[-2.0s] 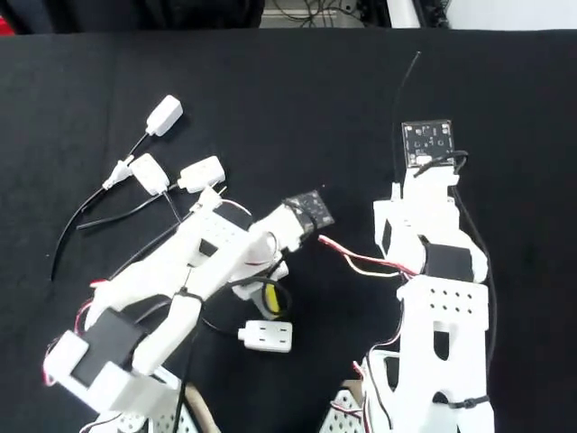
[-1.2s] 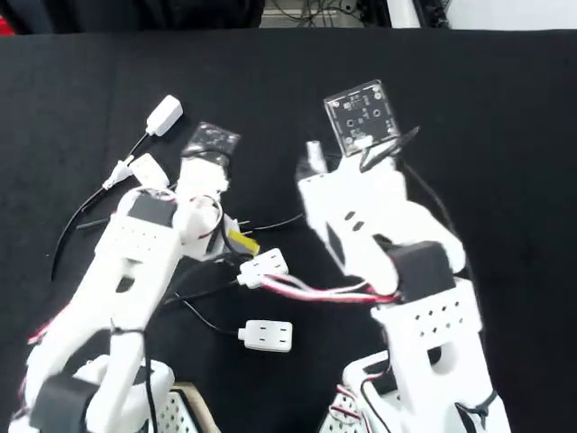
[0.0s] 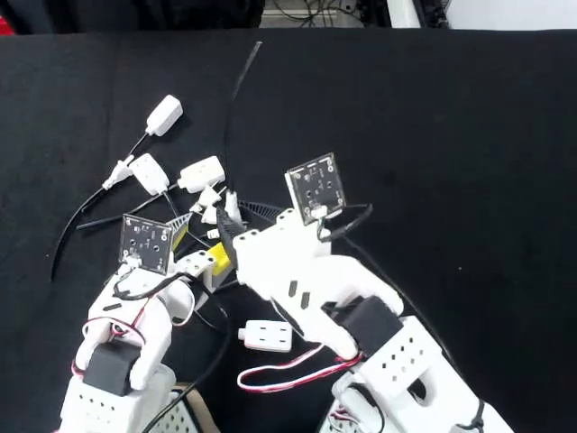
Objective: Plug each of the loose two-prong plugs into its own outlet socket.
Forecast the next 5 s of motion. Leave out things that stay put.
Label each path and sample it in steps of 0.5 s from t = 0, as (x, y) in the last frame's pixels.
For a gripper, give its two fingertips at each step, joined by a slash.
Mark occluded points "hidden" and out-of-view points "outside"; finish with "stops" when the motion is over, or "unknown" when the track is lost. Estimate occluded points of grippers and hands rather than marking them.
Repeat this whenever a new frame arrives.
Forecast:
white outlet socket: (263, 269) (263, 269) (263, 269) (263, 269) (263, 269) (263, 269) (263, 269) (263, 269) (283, 270) (329, 252) (351, 218)
white two-prong plug: (232, 207) (241, 225) (253, 227) hidden hidden hidden hidden hidden hidden hidden hidden
left gripper: (233, 239)/(191, 214) (231, 233)/(185, 213) (234, 226)/(182, 212) (203, 247)/(154, 234) (176, 272)/(132, 259) (167, 289)/(127, 275) (163, 296)/(124, 281) stops
right gripper: (219, 207)/(239, 203) (227, 221)/(242, 215) (237, 222)/(252, 216) (263, 235)/(277, 228) (275, 248)/(287, 240) (270, 252)/(283, 243) (268, 254)/(281, 245) (268, 256)/(281, 247) (288, 255)/(301, 247) (336, 239)/(350, 233) (359, 206)/(373, 201)

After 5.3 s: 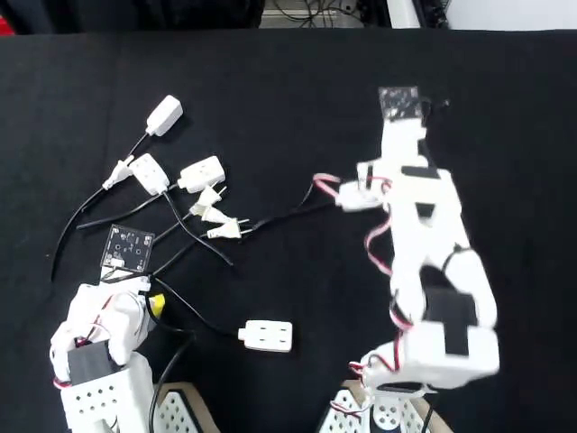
white outlet socket: (361, 196) (335, 155) (324, 152) stops
white outlet socket: (267, 336) (267, 336) (267, 336) (267, 336) (267, 336) (267, 336) (267, 334) (268, 333) (269, 331) (245, 320) (222, 309)
white two-prong plug: (118, 173) (118, 173) (118, 173) (118, 173) (118, 173) (118, 173) (118, 173) (118, 173) (118, 173) (112, 168) (106, 163)
left gripper: (163, 296)/(124, 281) (163, 296)/(124, 281) (163, 296)/(124, 281) (166, 298)/(128, 280) (173, 303)/(139, 278) (214, 330)/(201, 280) (238, 339)/(231, 291) (256, 343)/(250, 303) (274, 346)/(269, 316) (253, 334)/(244, 305) (232, 321)/(219, 294)
right gripper: (368, 184)/(382, 180) (343, 143)/(358, 139) (332, 133)/(351, 130) (339, 157)/(363, 151) (356, 233)/(376, 219) (392, 275)/(418, 272) (401, 289)/(428, 289) (401, 299)/(428, 299) (401, 309)/(428, 309) (399, 309)/(425, 308) (396, 309)/(423, 306)

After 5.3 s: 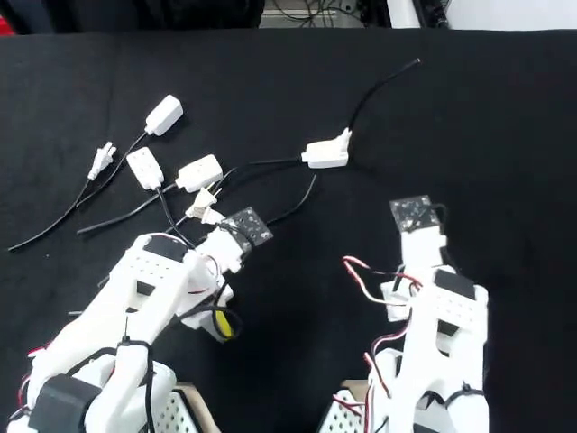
left gripper: (219, 313)/(204, 288) (204, 290)/(161, 253) (141, 277)/(96, 267) (126, 287)/(85, 282) (123, 290)/(82, 287) stops
right gripper: (395, 309)/(421, 305) (372, 293)/(397, 282) (283, 276)/(298, 253) (243, 261)/(251, 235) (222, 251)/(227, 226) (222, 251)/(227, 228) (224, 255)/(228, 236) (224, 262)/(229, 244) (238, 266)/(243, 248) (251, 271)/(257, 253) (259, 272)/(265, 255)

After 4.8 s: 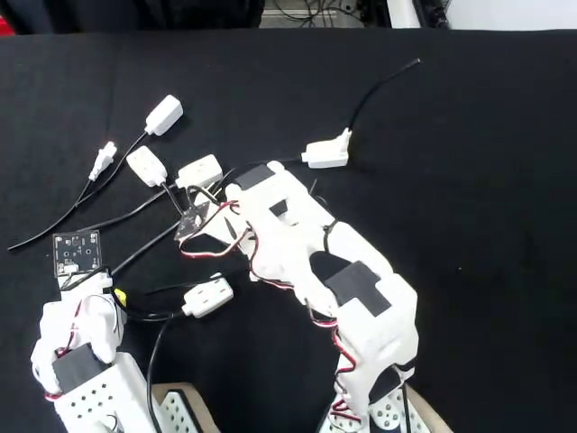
white two-prong plug: hidden hidden hidden hidden (255, 218) (238, 239) (224, 258) (221, 264) (213, 273) (201, 283) (216, 285)
left gripper: (123, 290)/(82, 287) (123, 290)/(82, 287) (123, 290)/(82, 287) (123, 290)/(82, 287) (123, 290)/(82, 287) (123, 290)/(82, 287) (123, 290)/(82, 287) (123, 290)/(82, 287) (134, 272)/(90, 269) (152, 242)/(105, 240) (205, 252)/(161, 242)
right gripper: (259, 273)/(265, 256) (259, 270)/(265, 253) (260, 268)/(266, 250) (265, 242)/(277, 230) (245, 225)/(262, 217) (228, 247)/(245, 240) (213, 266)/(231, 260) (212, 272)/(230, 267) (205, 282)/(222, 274) (194, 292)/(209, 281) (211, 292)/(224, 280)

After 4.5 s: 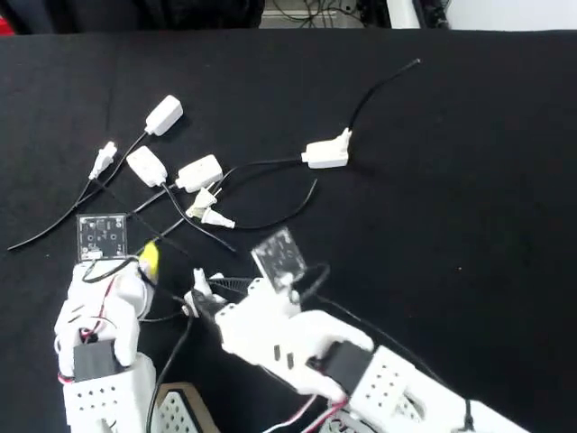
white outlet socket: (208, 295) (208, 295) (208, 295) (208, 295) (208, 295) (205, 297) (205, 297) (207, 302) (211, 307) stops
white two-prong plug: (201, 283) (216, 285) (224, 283) (226, 279) (235, 270) (230, 270) (227, 269) hidden (230, 274) (228, 278) (229, 279)
left gripper: (152, 242)/(105, 240) (205, 252)/(161, 242) (188, 262)/(146, 252) (126, 271)/(83, 269) (131, 278)/(88, 272) stops
right gripper: (194, 292)/(209, 281) (211, 292)/(224, 280) (216, 287)/(231, 276) (214, 279)/(232, 270) (225, 272)/(241, 265) (219, 272)/(236, 265) (213, 275)/(231, 268) (212, 276)/(230, 269) (219, 282)/(236, 275) stops

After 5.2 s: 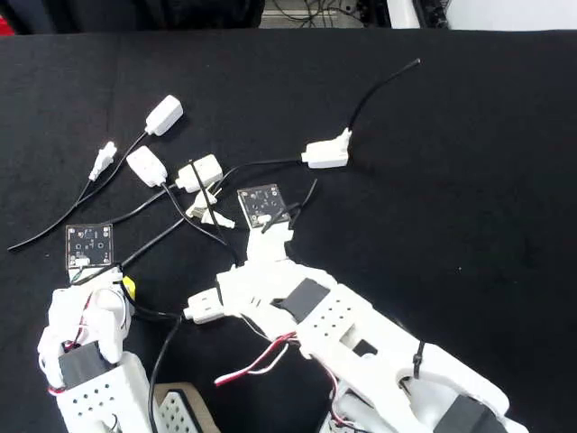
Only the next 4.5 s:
white outlet socket: (211, 304) (209, 304) (212, 308) (222, 296) (221, 308) (218, 320) stops
white two-prong plug: (233, 276) (226, 271) (225, 277) (235, 266) (232, 277) (226, 288) (228, 265) (274, 219) (343, 207) (353, 202)
left gripper: (131, 278)/(88, 272) (131, 278)/(88, 272) (131, 278)/(88, 272) (131, 278)/(88, 272) (131, 278)/(88, 272) (131, 278)/(88, 272) (132, 277)/(89, 271) (162, 282)/(124, 267) (215, 300)/(183, 272) (230, 322)/(200, 293)
right gripper: (220, 283)/(238, 276) (215, 279)/(233, 272) (215, 286)/(232, 277) (225, 274)/(242, 265) (221, 284)/(239, 275) (215, 294)/(233, 285) (217, 271)/(236, 264) (261, 226)/(281, 221) (329, 208)/(350, 211) (340, 205)/(359, 207)

